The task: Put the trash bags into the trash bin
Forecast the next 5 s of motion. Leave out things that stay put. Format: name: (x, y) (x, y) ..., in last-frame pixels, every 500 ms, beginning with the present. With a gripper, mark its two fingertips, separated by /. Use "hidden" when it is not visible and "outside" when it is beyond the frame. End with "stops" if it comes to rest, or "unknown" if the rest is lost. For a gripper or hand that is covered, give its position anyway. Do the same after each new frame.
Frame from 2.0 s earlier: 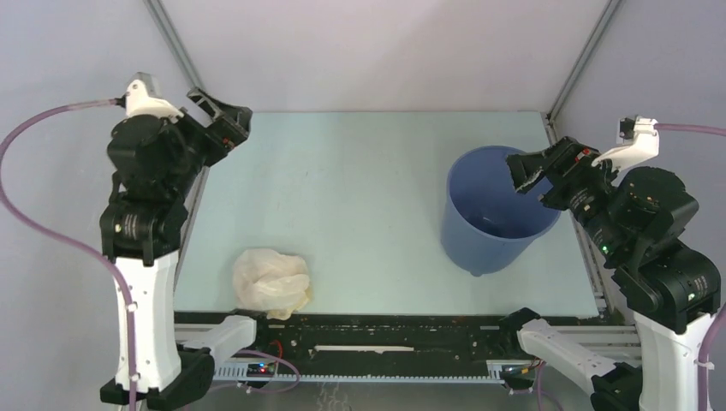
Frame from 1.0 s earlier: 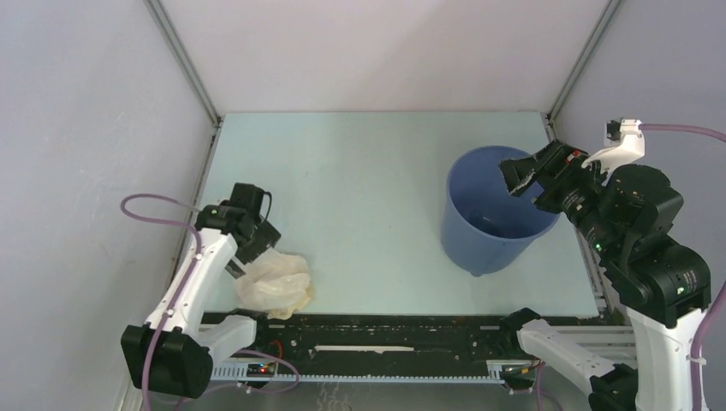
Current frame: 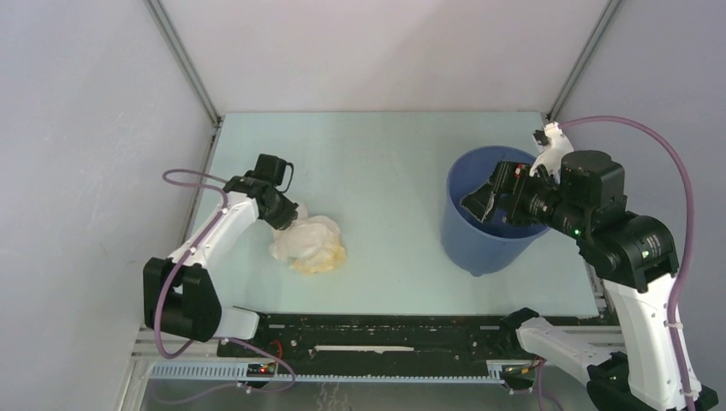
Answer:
translucent trash bag with yellow rim: (309, 242) (331, 198) (331, 184) (353, 171) (357, 150) (349, 130) (343, 133) (361, 136) (379, 157) (370, 172) (360, 182)
robot's left gripper: (292, 223)/(293, 222) (322, 172)/(322, 172) (322, 171)/(322, 171) (340, 148)/(340, 148) (337, 133)/(337, 133) (322, 115)/(322, 115) (310, 116)/(310, 116) (311, 115)/(302, 108) (262, 157)/(279, 135) (325, 161)/(338, 160) (354, 181)/(377, 189)
robot's right gripper: (463, 201)/(495, 202) (419, 188)/(446, 173) (353, 199)/(382, 193) (407, 156)/(432, 156) (428, 148)/(449, 146) (423, 143)/(435, 147) (411, 136)/(413, 139) (437, 140)/(437, 140) (425, 146)/(425, 146) (389, 145)/(389, 145) (380, 148)/(380, 148)

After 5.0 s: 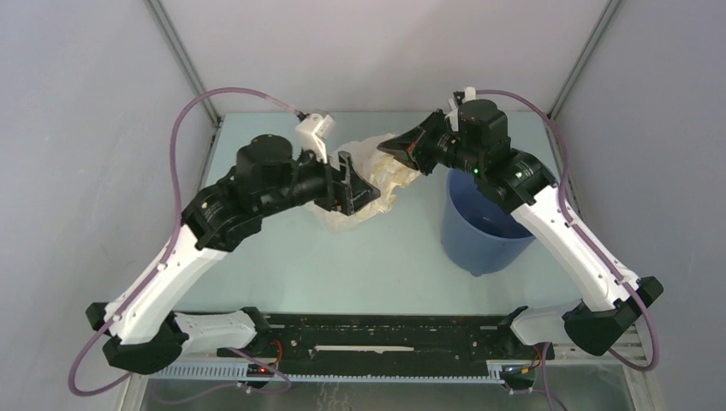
translucent trash bag with yellow rim: (360, 182) (367, 182) (366, 173) (323, 188) (319, 184) (324, 175) (321, 178) (328, 180) (330, 181) (338, 189) (345, 205)
robot's left gripper: (355, 182)/(379, 191) (357, 176)/(369, 181) (360, 177)/(360, 177) (299, 150)/(299, 150) (314, 141)/(314, 141) (315, 139)/(315, 139) (308, 135)/(308, 135) (294, 140)/(294, 140) (284, 139)/(284, 139) (308, 139)/(308, 139) (325, 153)/(325, 153)
robot's right gripper: (380, 147)/(380, 147) (382, 146)/(382, 146) (381, 146)/(382, 147) (390, 150)/(406, 161) (359, 196)/(377, 193) (351, 210)/(382, 192) (370, 193)/(375, 189) (399, 191)/(399, 191) (404, 188)/(404, 188) (376, 184)/(401, 170) (343, 193)/(363, 170)

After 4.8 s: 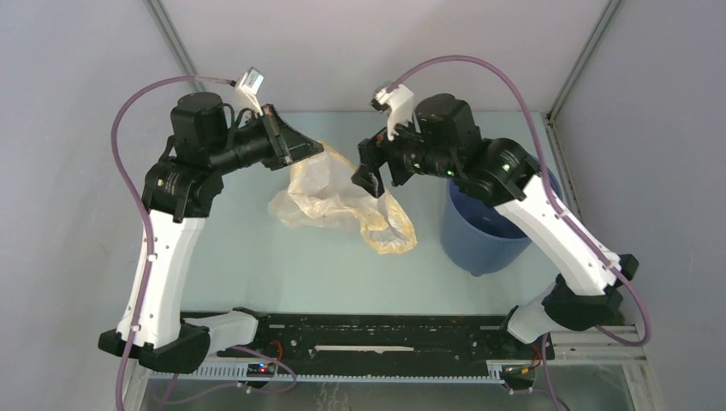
translucent trash bag with yellow rim: (340, 201) (351, 210) (363, 186) (366, 171) (364, 172) (368, 176) (372, 182) (354, 203) (318, 179) (299, 146) (320, 139)
robot's left gripper: (322, 146)/(322, 146) (321, 159)/(326, 158) (263, 183)/(287, 163) (332, 189)/(345, 170) (335, 197)/(350, 177) (312, 209)/(329, 189) (345, 208)/(352, 195) (304, 229)/(304, 229) (283, 128)/(283, 128) (292, 199)/(292, 199) (290, 127)/(290, 127)
robot's right gripper: (354, 178)/(380, 155) (354, 182)/(354, 182) (373, 139)/(373, 139) (375, 124)/(375, 124) (376, 128)/(376, 128) (379, 134)/(379, 134) (379, 137)/(379, 137) (380, 182)/(380, 182) (344, 112)/(344, 112) (366, 172)/(366, 172) (358, 135)/(358, 135)

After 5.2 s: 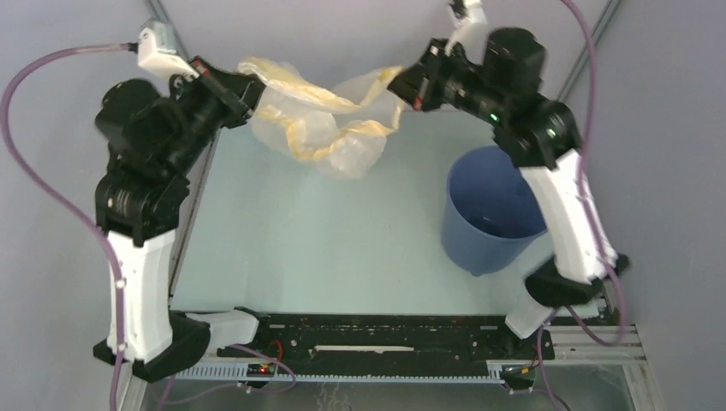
translucent trash bag with yellow rim: (327, 116) (349, 172) (345, 194) (320, 195) (320, 200) (319, 202) (295, 208) (287, 216) (311, 220) (325, 214) (306, 205)
blue plastic trash bin: (499, 209) (499, 209) (499, 209) (499, 209) (499, 209) (488, 202) (439, 185) (418, 176) stops
robot's left gripper: (266, 77)/(266, 77) (314, 225)/(314, 225) (298, 171)/(298, 171) (275, 169)/(275, 169) (279, 174)/(279, 174) (272, 176)/(272, 176) (243, 178)/(243, 178) (239, 184)/(239, 184) (266, 180)/(266, 180) (284, 182)/(284, 182) (285, 175)/(285, 175)
robot's right gripper: (384, 84)/(384, 84) (382, 191)/(382, 191) (384, 175)/(384, 175) (403, 182)/(432, 180) (435, 198)/(465, 195) (432, 202)/(432, 201) (392, 190)/(392, 190) (364, 191)/(381, 178) (330, 196)/(357, 170) (282, 224)/(306, 197) (291, 232)/(312, 208)

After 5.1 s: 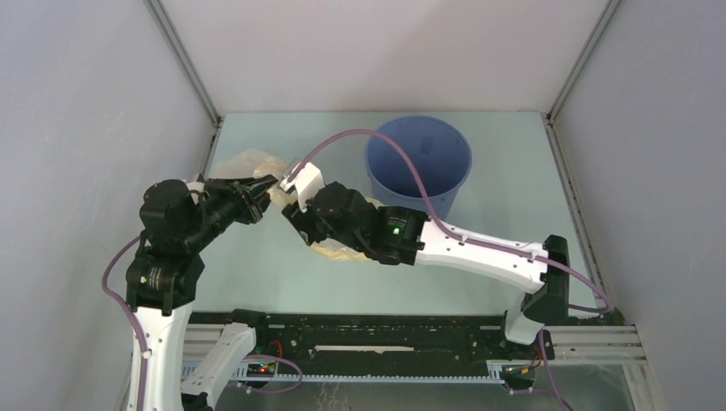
translucent trash bag with yellow rim: (302, 203) (305, 181) (381, 140) (480, 101) (484, 148) (503, 171) (510, 149) (495, 150) (486, 158) (492, 155) (486, 146)
robot's left gripper: (284, 172)/(284, 171) (268, 126)/(246, 102) (239, 103)/(236, 99) (277, 95)/(281, 84) (312, 71)/(319, 61) (392, 79)/(410, 68) (346, 90)/(368, 87) (354, 173)/(378, 192) (362, 163)/(393, 189) (413, 146)/(426, 157) (432, 176)/(443, 182)
robot's right gripper: (293, 220)/(306, 205) (310, 163)/(310, 163) (414, 102)/(414, 102) (524, 73)/(524, 73) (512, 135)/(512, 135) (557, 124)/(557, 124) (564, 57)/(564, 57) (581, 78)/(581, 78) (550, 90)/(550, 90) (538, 98)/(538, 98) (504, 98)/(504, 98)

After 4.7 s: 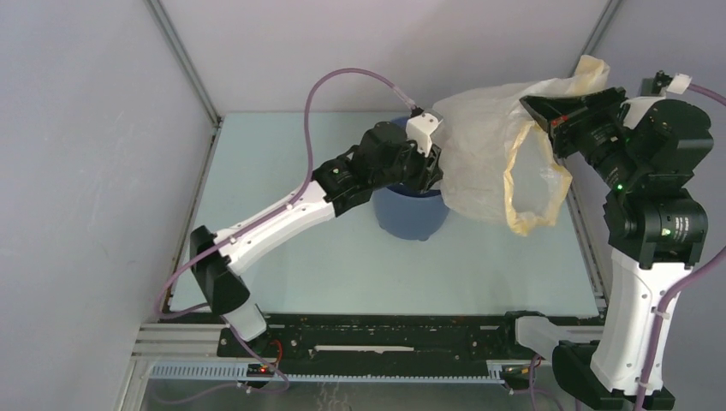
translucent trash bag with yellow rim: (495, 150) (476, 144) (446, 141) (430, 137) (421, 151) (424, 152) (426, 152) (423, 150) (420, 144) (413, 140) (414, 141)
robot's left gripper: (431, 166)/(441, 173) (415, 166)/(434, 171) (361, 153)/(386, 156) (342, 181)/(365, 179) (339, 174)/(360, 167) (366, 138)/(388, 133) (381, 145)/(406, 151) (390, 142)/(390, 142) (372, 138)/(372, 138) (363, 145)/(363, 145) (362, 147)/(362, 147)
robot's right gripper: (526, 98)/(526, 98) (466, 101)/(466, 101) (430, 114)/(430, 114) (407, 107)/(407, 107) (410, 149)/(410, 149) (403, 120)/(403, 120) (402, 128)/(402, 128) (414, 118)/(436, 126) (433, 144)/(461, 144) (457, 151)/(483, 162) (460, 164)/(461, 165)

